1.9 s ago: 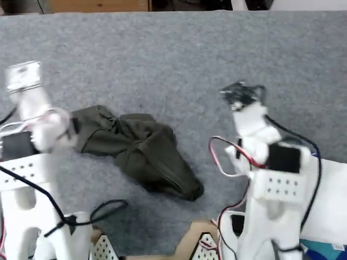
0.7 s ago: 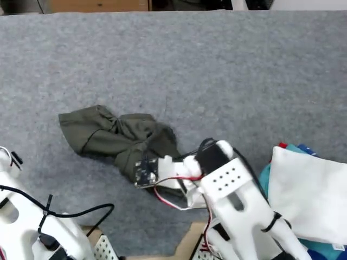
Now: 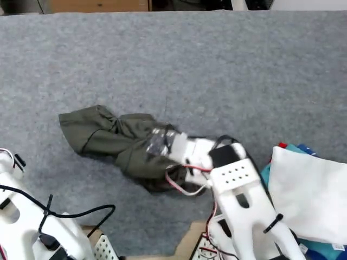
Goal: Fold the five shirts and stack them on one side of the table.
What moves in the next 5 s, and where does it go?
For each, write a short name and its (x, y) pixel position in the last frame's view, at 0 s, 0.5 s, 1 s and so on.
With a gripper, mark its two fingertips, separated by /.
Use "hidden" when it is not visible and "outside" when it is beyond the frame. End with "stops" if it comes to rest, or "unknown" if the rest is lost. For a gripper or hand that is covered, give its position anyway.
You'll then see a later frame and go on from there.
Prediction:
dark olive green shirt: (137, 147) (138, 148) (138, 148) (138, 148) (138, 148) (138, 148) (138, 148) (138, 148) (138, 148) (144, 141) (151, 134)
left gripper: (11, 174)/(23, 167) (11, 174)/(23, 167) (14, 177)/(26, 169) (16, 179)/(28, 171) (16, 179)/(28, 171) (16, 179)/(28, 171) (16, 179)/(28, 171) (16, 179)/(28, 171) (16, 179)/(28, 171) (26, 168)/(38, 161) (36, 157)/(48, 150)
right gripper: (188, 174)/(190, 170) (196, 153)/(203, 145) (191, 155)/(200, 148) (188, 157)/(199, 151) (188, 158)/(200, 152) (189, 159)/(200, 153) (190, 157)/(199, 152) (191, 155)/(198, 151) (192, 153)/(196, 150) (207, 130)/(211, 128) (222, 107)/(227, 107)

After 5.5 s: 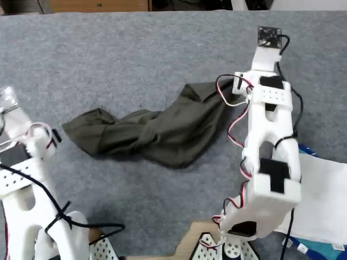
dark olive green shirt: (158, 127) (160, 127) (160, 127) (160, 127) (160, 127) (160, 127) (165, 113) (166, 95) (163, 96) (164, 100) (164, 101)
left gripper: (46, 146)/(59, 140) (87, 125)/(101, 119) (87, 116)/(98, 112) (101, 119)/(115, 118) (118, 125)/(130, 126) (129, 125)/(134, 126) (124, 89)/(128, 88) (132, 48)/(137, 46) (118, 48)/(124, 45) (102, 56)/(116, 50) (120, 105)/(136, 104)

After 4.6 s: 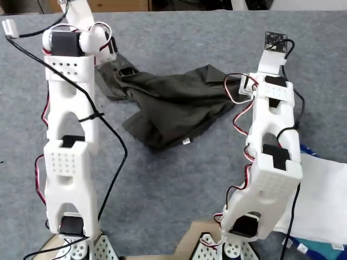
dark olive green shirt: (164, 101) (164, 101) (163, 98) (161, 95) (161, 92) (163, 92) (164, 93) (163, 92) (159, 101) (150, 125) (142, 144)
left gripper: (99, 58)/(115, 52) (125, 117)/(141, 117) (127, 119)/(139, 120) (124, 108)/(131, 107) (112, 87)/(119, 84) (112, 88)/(123, 87) (120, 91)/(131, 92) (126, 84)/(134, 84) (122, 83)/(127, 82) (103, 91)/(107, 90) (86, 97)/(91, 96)
right gripper: (243, 86)/(247, 87) (243, 86)/(247, 87) (243, 86)/(247, 87) (242, 87)/(247, 88) (242, 87)/(247, 88) (242, 87)/(247, 88) (242, 88)/(246, 89) (241, 91)/(245, 92) (242, 88)/(247, 89) (248, 78)/(253, 78) (250, 78)/(256, 76)

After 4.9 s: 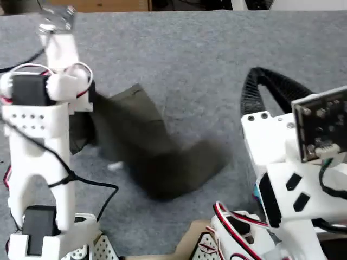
dark olive green shirt: (143, 144) (137, 144) (131, 144) (128, 143) stops
left gripper: (87, 97)/(92, 96) (81, 94)/(86, 93) (75, 90)/(81, 89) (49, 99)/(63, 97) (26, 130)/(43, 127) (21, 162)/(37, 159) (42, 185)/(57, 180) (54, 194)/(68, 190) stops
right gripper: (253, 70)/(258, 69) (240, 108)/(247, 103) (226, 145)/(235, 137) (216, 168)/(226, 159) (212, 176)/(220, 166) (203, 178)/(209, 168) (198, 179)/(203, 168) (195, 178)/(201, 168) (196, 177)/(200, 171) (203, 170)/(207, 164) (202, 170)/(210, 161)

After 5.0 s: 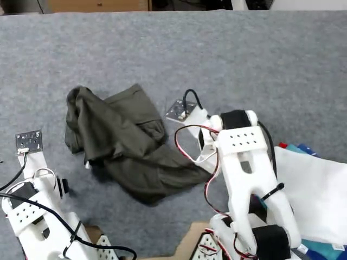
dark olive green shirt: (127, 143) (127, 143) (127, 143) (126, 144) (125, 145) (124, 139) (123, 136) stops
left gripper: (53, 193)/(67, 188) (57, 194)/(72, 190) (59, 194)/(73, 191) (59, 194)/(73, 191) (59, 194)/(73, 191) (61, 192)/(76, 189) (73, 181)/(88, 181) (77, 167)/(92, 172) (76, 161)/(88, 169) (80, 162)/(87, 168) (82, 163)/(86, 166)
right gripper: (202, 170)/(210, 161) (200, 178)/(208, 168) (195, 179)/(204, 169) (196, 177)/(201, 170) (198, 171)/(201, 167) (200, 146)/(204, 143) (200, 130)/(203, 128) stops

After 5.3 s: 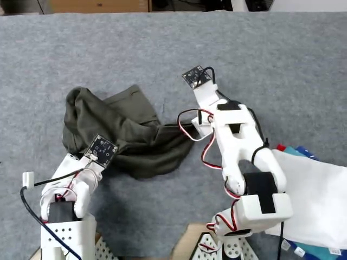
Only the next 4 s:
dark olive green shirt: (123, 135) (126, 118) (130, 100) (127, 93) (104, 124) (98, 131) (89, 138) (89, 140) (101, 139)
left gripper: (82, 163)/(86, 166) (57, 138)/(61, 140) (32, 113)/(36, 115) (23, 82)/(28, 84) (51, 77)/(55, 77) (30, 120)/(34, 120) (23, 165)/(27, 164) (32, 180)/(37, 178) (35, 181)/(40, 180)
right gripper: (199, 129)/(203, 126) (211, 90)/(215, 88) (223, 51)/(228, 49) (240, 27)/(245, 25) (255, 58)/(260, 55) (181, 108)/(185, 103) (132, 126)/(137, 117) (125, 129)/(129, 121) (166, 110)/(169, 105)

